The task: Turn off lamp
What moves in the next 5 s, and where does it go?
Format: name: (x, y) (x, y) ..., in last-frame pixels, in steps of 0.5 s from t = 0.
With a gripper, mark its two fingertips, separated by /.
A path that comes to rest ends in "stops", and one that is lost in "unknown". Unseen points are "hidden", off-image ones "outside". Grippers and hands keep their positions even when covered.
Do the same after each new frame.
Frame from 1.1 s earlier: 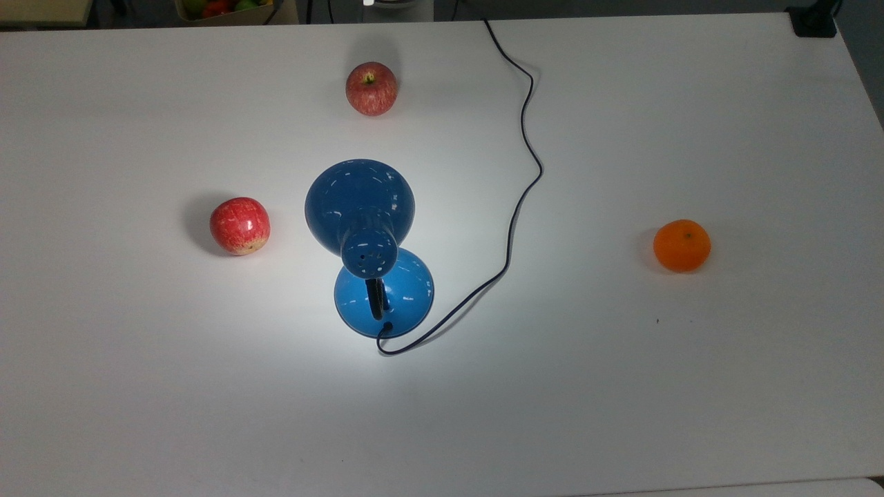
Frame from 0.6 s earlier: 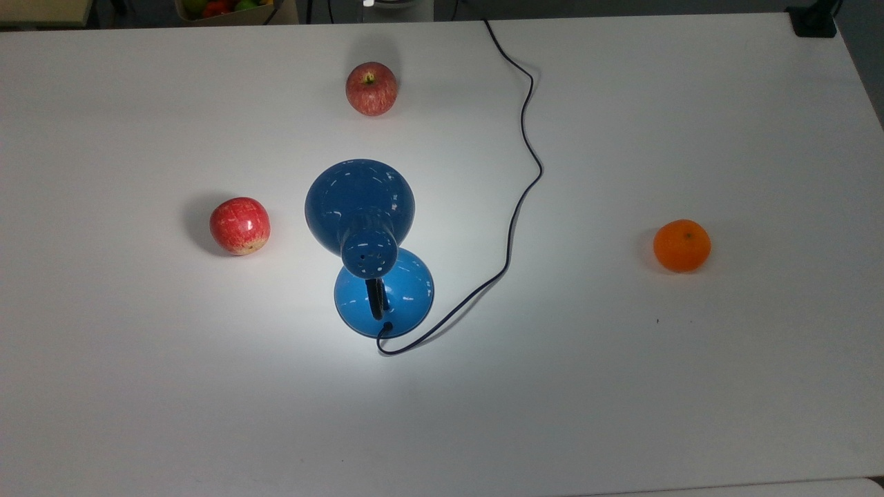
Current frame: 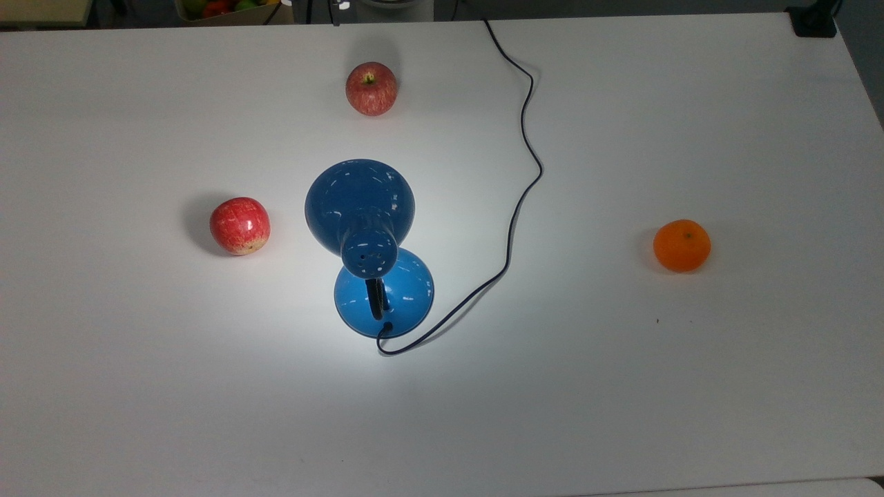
black two-finger robot gripper: (296, 22)/(336, 23) (312, 25)/(319, 25) (323, 65)/(330, 65) (335, 123)/(342, 123) (348, 185)/(355, 185) (354, 213)/(361, 213) (370, 236)/(377, 236) (380, 252)/(387, 252) (380, 253)/(386, 253) (378, 242)/(385, 242) (372, 205)/(379, 205)

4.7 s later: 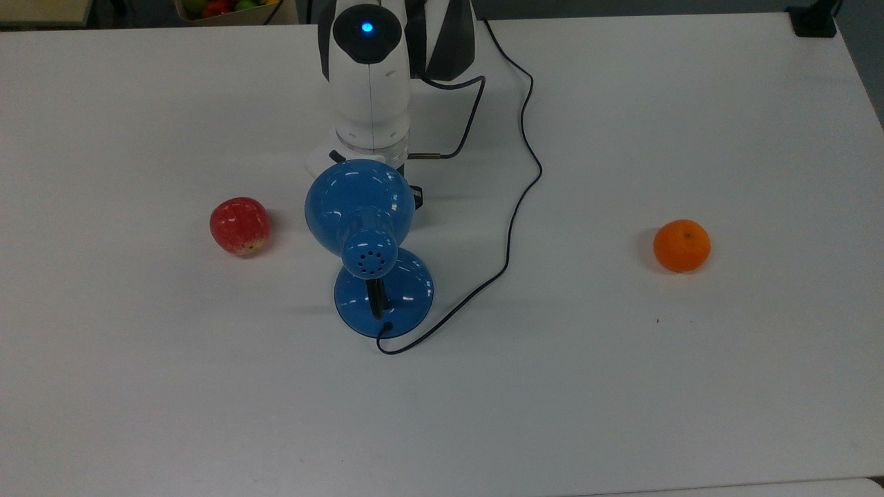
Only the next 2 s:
black two-finger robot gripper: (377, 235)/(384, 235) (369, 191)/(376, 191) (348, 101)/(355, 101) (333, 40)/(341, 40) (309, 33)/(338, 36)

